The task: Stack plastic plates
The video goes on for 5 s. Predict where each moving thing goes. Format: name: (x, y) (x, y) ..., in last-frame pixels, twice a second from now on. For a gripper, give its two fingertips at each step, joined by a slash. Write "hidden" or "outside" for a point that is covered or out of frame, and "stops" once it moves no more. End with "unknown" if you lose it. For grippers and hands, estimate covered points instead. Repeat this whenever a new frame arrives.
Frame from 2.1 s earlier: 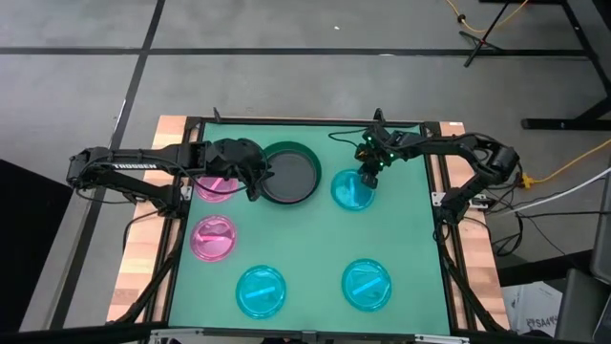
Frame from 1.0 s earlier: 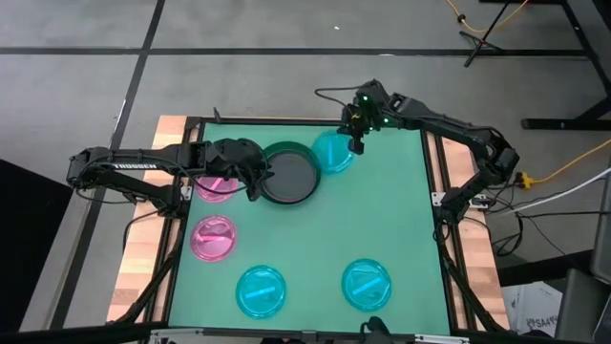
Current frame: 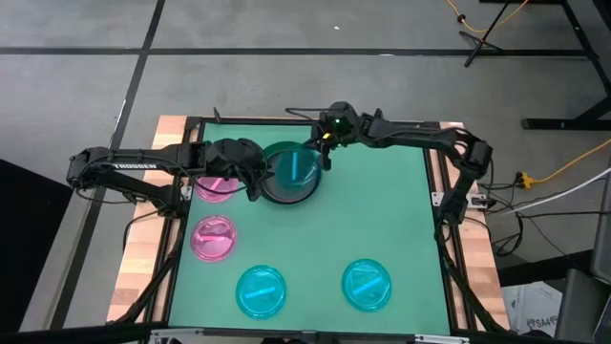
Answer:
teal plastic plate: (295, 167) (295, 168) (294, 169) (294, 169) (290, 176) stops
robot's left gripper: (271, 167)/(274, 173) (271, 167)/(274, 173) (271, 167)/(274, 173) (271, 167)/(274, 173) (271, 167)/(274, 173) (269, 162)/(272, 168) (252, 148)/(255, 153) (231, 137)/(235, 142) (228, 143)/(232, 148) (225, 154)/(227, 159) (226, 157)/(227, 162)
robot's right gripper: (303, 146)/(303, 146) (300, 152)/(300, 152) (302, 149)/(302, 149) (302, 149)/(302, 149) (301, 152)/(302, 146) (302, 152)/(303, 147) (310, 147)/(311, 141) (310, 170)/(309, 163) (309, 188)/(307, 181) stops

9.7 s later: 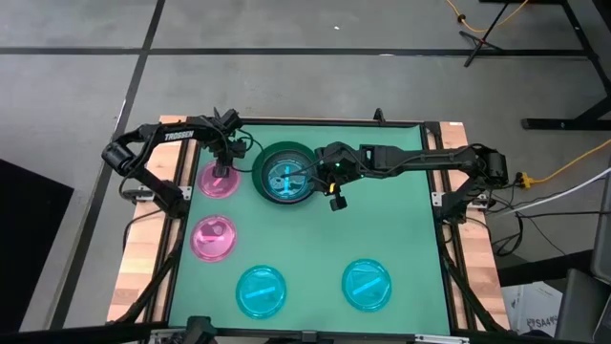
pink plastic plate: (219, 179) (226, 179) (230, 188) (232, 199) (241, 203) (250, 205) (266, 201) (286, 181) stops
robot's left gripper: (232, 161)/(232, 165) (232, 163)/(232, 163) (234, 169)/(234, 169) (237, 179)/(237, 179) (245, 182)/(245, 182) (250, 182)/(250, 182) (263, 178)/(263, 178) (278, 158)/(278, 158) (277, 159)/(277, 159) (272, 160)/(272, 160) (272, 161)/(272, 161)
robot's right gripper: (311, 189)/(309, 182) (311, 189)/(309, 182) (313, 187)/(311, 180) (323, 177)/(322, 170) (329, 173)/(328, 166) stops

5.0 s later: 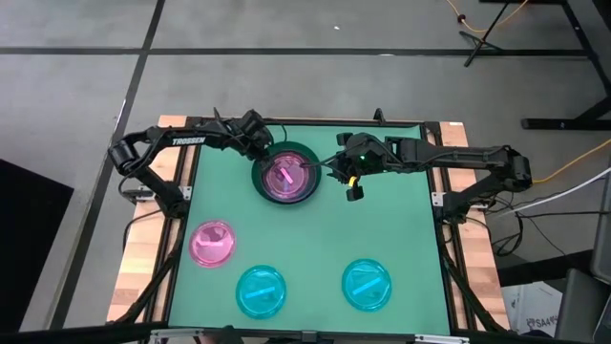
robot's left gripper: (272, 161)/(272, 161) (273, 161)/(273, 161) (272, 160)/(273, 162) (271, 160)/(274, 163) (275, 158)/(276, 161) (280, 181)/(281, 185) (282, 191)/(282, 196) (282, 197)/(282, 203) (282, 203)/(282, 208) stops
robot's right gripper: (328, 173)/(327, 166) (328, 173)/(327, 166) (328, 173)/(327, 166) (328, 173)/(327, 166) (328, 173)/(327, 166) (327, 179)/(326, 172) (332, 211)/(330, 204) (354, 242)/(351, 236) (369, 260)/(366, 254) stops

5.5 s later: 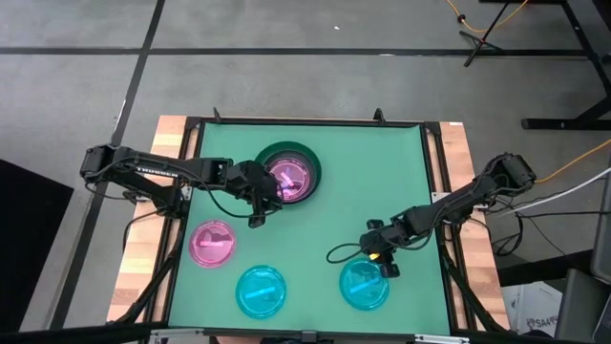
teal plastic plate: (364, 284) (364, 284) (365, 283) (368, 282) (366, 284) (358, 290) (348, 273) (328, 246) (312, 205) (300, 178) (295, 171)
robot's left gripper: (282, 202)/(282, 208) (283, 202)/(283, 208) (283, 202)/(283, 208) (283, 202)/(283, 208) (283, 202)/(283, 208) (283, 202)/(283, 208) (283, 202)/(283, 208) (277, 201)/(277, 206) (269, 198)/(268, 204) stops
robot's right gripper: (370, 262)/(368, 256) (367, 262)/(366, 256) (367, 263)/(366, 258) (366, 260)/(366, 259) (363, 261)/(363, 261) (352, 263)/(352, 263) (342, 249)/(342, 249) (325, 223)/(325, 223) (312, 186)/(312, 186) (308, 151)/(308, 151) (303, 150)/(303, 150)

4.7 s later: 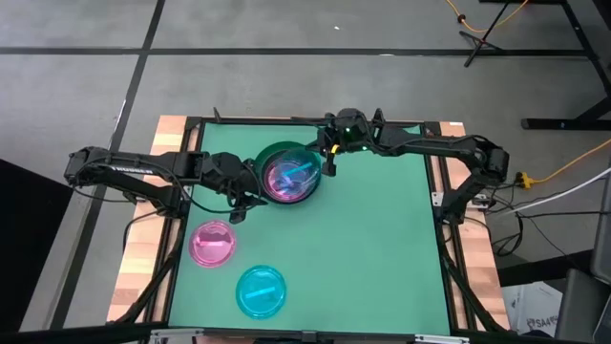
robot's left gripper: (268, 197)/(268, 203) (269, 197)/(268, 203) (269, 197)/(268, 203) (269, 197)/(268, 203) (269, 197)/(268, 203) (269, 197)/(268, 203) (268, 197)/(267, 203) (268, 197)/(267, 203) (262, 199)/(262, 205) (247, 201)/(247, 207) (235, 201)/(235, 207)
robot's right gripper: (306, 148)/(306, 148) (298, 150)/(298, 150) (294, 155)/(294, 155) (295, 156)/(295, 156) (295, 156)/(295, 156) (295, 158)/(295, 154) (295, 158)/(295, 154) (293, 156)/(294, 151) (296, 154)/(296, 148) stops

